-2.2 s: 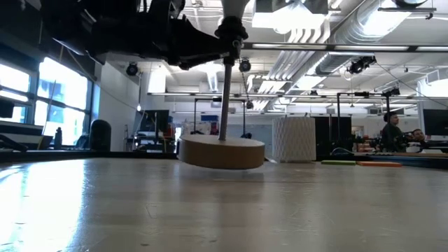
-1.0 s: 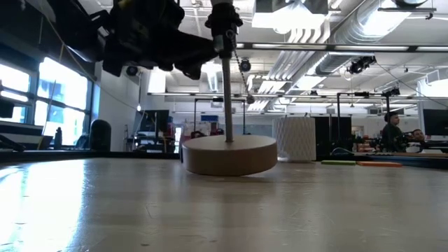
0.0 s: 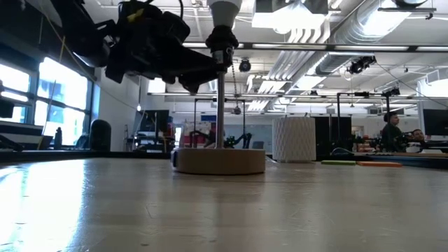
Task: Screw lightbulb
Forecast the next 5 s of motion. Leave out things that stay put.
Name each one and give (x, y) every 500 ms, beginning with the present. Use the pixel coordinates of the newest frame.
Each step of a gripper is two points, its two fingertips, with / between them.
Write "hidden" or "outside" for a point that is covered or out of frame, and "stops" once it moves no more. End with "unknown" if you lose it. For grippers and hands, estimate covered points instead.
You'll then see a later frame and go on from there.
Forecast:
table lamp with round wooden base: (220, 111) (219, 111) (219, 111) (219, 111) (219, 111) (220, 111) (221, 111) (220, 112) (220, 111) (216, 110) (201, 106)
white lightbulb: (225, 6) (224, 6) (223, 6) (223, 6) (222, 4) (223, 5) (225, 9) (228, 16) (231, 15) (230, 9) (207, 1)
robot's left gripper: (223, 72)/(215, 63) (233, 79)/(222, 69) (236, 57)/(229, 46) (235, 56)/(229, 48) (234, 54)/(228, 46) (235, 54)/(229, 46) (237, 63)/(236, 55) (234, 65)/(238, 59) (235, 64)/(238, 59) (238, 61)/(238, 55) (222, 35)/(206, 24)
robot's right gripper: outside outside outside outside outside outside/(209, 1) outside/(224, 16) (215, 11)/(232, 25) outside/(234, 13) outside outside

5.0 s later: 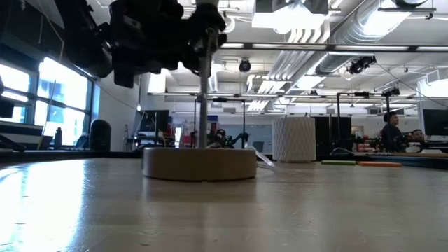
table lamp with round wooden base: (202, 106) (189, 106) (195, 106) (202, 106) (213, 107) (224, 109) (226, 109) (226, 110) (221, 110) (193, 110) (180, 110)
white lightbulb: (207, 1) hidden hidden hidden (214, 1) (225, 2) (223, 2) (225, 4) (219, 4) (189, 11) (183, 6)
robot's left gripper: (224, 37)/(209, 26) (213, 28)/(192, 15) (214, 28)/(194, 16) (219, 32)/(201, 20) (232, 43)/(222, 33) (239, 52)/(239, 47) (239, 56)/(239, 50) (239, 58)/(239, 53) (238, 61)/(237, 56) (194, 73)/(191, 70) (198, 61)/(189, 54)
robot's right gripper: outside outside outside outside outside outside/(224, 6) outside/(219, 5) outside/(212, 10) outside outside outside

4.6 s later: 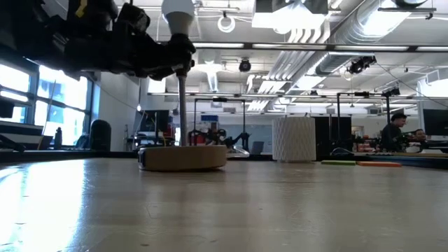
table lamp with round wooden base: (183, 111) (178, 109) (178, 109) (181, 109) (189, 108) (183, 115) (183, 115) (184, 115) (189, 117) stops
white lightbulb: (178, 13) (185, 3) (184, 3) (187, 5) (190, 17) (187, 30) (182, 36) (180, 42) (191, 42) stops
robot's left gripper: (193, 70)/(190, 66) (198, 61)/(189, 54) (197, 61)/(188, 53) (201, 58)/(195, 50) (200, 65)/(202, 59) (192, 79)/(198, 76) (184, 78)/(191, 74) (180, 89)/(188, 86) (181, 94)/(188, 92) (173, 114)/(177, 117) (171, 125)/(173, 127)
robot's right gripper: outside outside outside outside/(179, 17) (185, 4)/(203, 26) (215, 20)/(236, 29) (234, 27)/(255, 37) (233, 32)/(254, 41) (233, 33)/(253, 43) (227, 32)/(241, 46) (225, 37)/(240, 48)

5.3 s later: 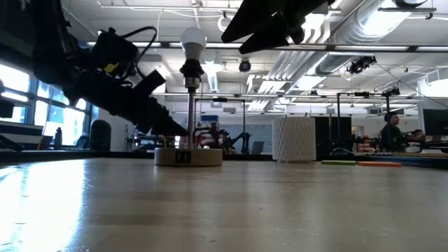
table lamp with round wooden base: (190, 118) (190, 118) (185, 116) (180, 117) (178, 119) (175, 120) stops
white lightbulb: (193, 43) (194, 42) (193, 36) (190, 37) (185, 44) (180, 51) stops
robot's left gripper: (182, 131)/(186, 134) (194, 146)/(197, 149) (191, 141)/(192, 141) (184, 139)/(185, 139) (184, 147)/(185, 147) (174, 147)/(178, 150) (164, 127)/(167, 129) (155, 129)/(162, 133) (162, 99)/(162, 99) (163, 47)/(164, 42) (174, 54)/(177, 49)

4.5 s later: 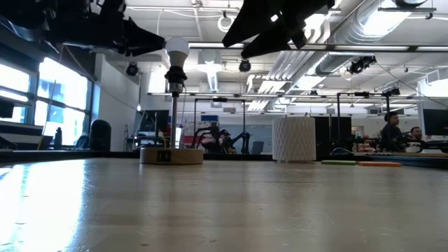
table lamp with round wooden base: (174, 120) (174, 120) (174, 120) (175, 119) (180, 115) (183, 115) (182, 117) stops
white lightbulb: (177, 51) (177, 51) (177, 51) (178, 50) (180, 44) (182, 41) (184, 45) stops
robot's left gripper: (163, 47)/(164, 42) (174, 54)/(177, 49) (177, 51)/(181, 46) (177, 51)/(181, 47) (179, 41)/(184, 36) (182, 43)/(185, 38) (174, 56)/(179, 52) (158, 74)/(163, 71) (161, 87)/(162, 82) (180, 90)/(181, 82) (195, 85)/(196, 78)
robot's right gripper: (224, 43)/(241, 55) (225, 44)/(241, 55) (224, 44)/(241, 55) (224, 43)/(241, 55) (221, 82)/(237, 85) (217, 101)/(232, 101) (217, 102)/(232, 102) (222, 82)/(239, 84) (223, 78)/(240, 80) (209, 70)/(225, 78) (207, 66)/(223, 75)

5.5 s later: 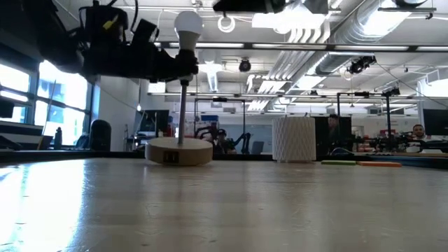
table lamp with round wooden base: (181, 116) (177, 116) (174, 116) (175, 116) (168, 114) (160, 113) (163, 115) (165, 115) stops
white lightbulb: (188, 29) (191, 22) (196, 24) (197, 22) (198, 22) (197, 25) (191, 26) (193, 25) (197, 24) (200, 23) (200, 22)
robot's left gripper: (197, 74)/(198, 72) (195, 69)/(197, 75) (198, 72)/(200, 78) (199, 73)/(200, 79) (198, 71)/(199, 77) (186, 67)/(191, 74) (188, 69)/(192, 75) (189, 70)/(193, 76) (194, 72)/(196, 79) (197, 72)/(198, 78) (198, 72)/(199, 78)
robot's right gripper: outside/(215, 10) outside outside (197, 16)/(190, 4) (196, 19)/(196, 12) (185, 15)/(202, 23) (179, 10)/(194, 18) (176, 2)/(189, 7) outside outside (205, 15)/outside

